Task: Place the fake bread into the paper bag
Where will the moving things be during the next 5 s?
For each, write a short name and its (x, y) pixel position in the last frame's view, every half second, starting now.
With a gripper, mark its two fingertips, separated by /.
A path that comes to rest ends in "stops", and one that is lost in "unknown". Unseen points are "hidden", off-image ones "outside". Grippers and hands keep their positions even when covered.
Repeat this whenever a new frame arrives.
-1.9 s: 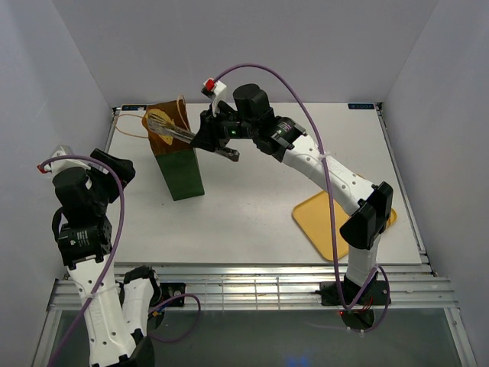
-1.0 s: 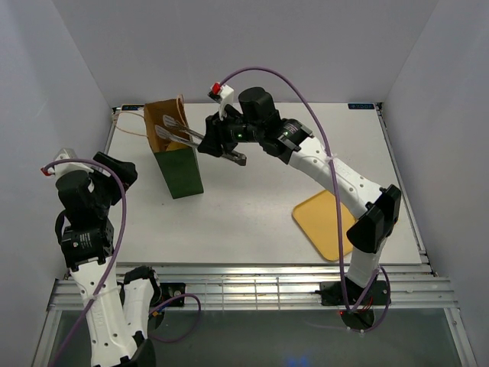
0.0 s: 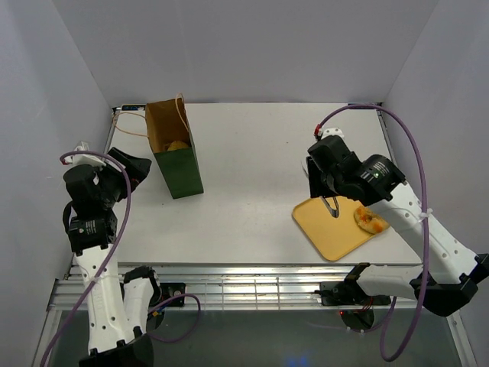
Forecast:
metal tongs: (321, 186) (332, 185) (337, 190) (343, 198) (352, 212) (355, 218) (348, 211) (342, 207) (316, 199) (283, 180) (253, 161)
round golden fake bagel: (371, 218) (371, 218) (371, 218) (371, 218) (371, 218) (371, 216) (360, 207) (347, 190) (301, 173) (247, 150) (204, 131)
robot's left gripper: (131, 177)/(148, 160) (145, 174)/(159, 159) (150, 175)/(163, 159) (151, 174)/(163, 159) (152, 175)/(164, 160) (152, 176)/(165, 161) (152, 176)/(165, 162) (150, 182)/(163, 166) (141, 185)/(156, 168) (139, 190)/(154, 172) (138, 191)/(153, 173)
robot's right gripper: (314, 188)/(329, 185) (329, 200)/(343, 199) (340, 210)/(354, 209) (341, 215)/(355, 214) (346, 228)/(359, 228) (349, 229)/(357, 229) (345, 221)/(351, 221) (341, 215)/(346, 215) (309, 197)/(313, 197) (278, 183)/(280, 182) (252, 165)/(253, 164)

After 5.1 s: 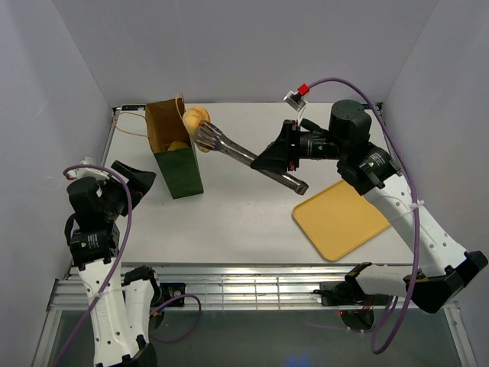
metal tongs: (249, 158) (222, 137) (200, 133) (195, 139) (193, 141) (195, 145) (192, 141) (194, 140) (226, 163) (274, 183) (274, 188)
round golden fake bagel: (199, 128) (171, 108) (155, 109) (157, 118) (161, 121) (166, 127) (167, 131) hidden hidden hidden hidden
robot's left gripper: (138, 191)/(153, 173) (136, 191)/(152, 172) (133, 190)/(149, 171) (133, 190)/(149, 172) (134, 191)/(150, 173) (134, 191)/(150, 173) (135, 192)/(151, 174) (135, 193)/(151, 174) (138, 196)/(153, 178) (146, 195)/(160, 178) (152, 194)/(166, 178)
robot's right gripper: (250, 163)/(251, 162) (224, 137)/(225, 136) (200, 136)/(201, 136) (192, 142)/(194, 142) (192, 143)/(195, 143) (193, 147)/(196, 146) (189, 142)/(196, 141) (187, 141)/(194, 139) (224, 164)/(232, 158) (273, 185)/(283, 182) (269, 191)/(278, 189)

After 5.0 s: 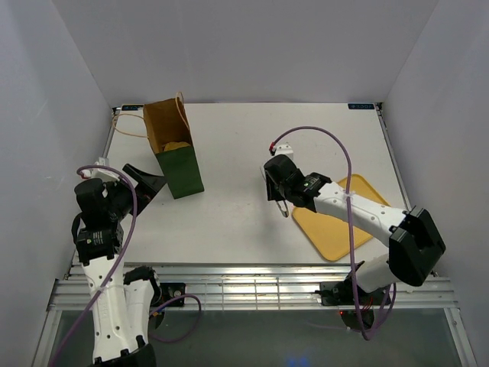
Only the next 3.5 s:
metal tongs: (275, 188) (263, 193) (262, 195) stops
robot's left gripper: (152, 194)/(166, 178) (153, 190)/(167, 174) (165, 189)/(178, 174) (183, 194)/(197, 180) (189, 198)/(203, 185) (197, 206)/(206, 198) (202, 213)/(204, 216) (209, 225)/(208, 227)
robot's right gripper: (270, 190)/(280, 189) (258, 195)/(267, 193) (255, 200)/(267, 199) (255, 199)/(270, 198) (257, 200)/(278, 199) (270, 212)/(290, 208) (288, 217)/(302, 212) (287, 230)/(301, 229)

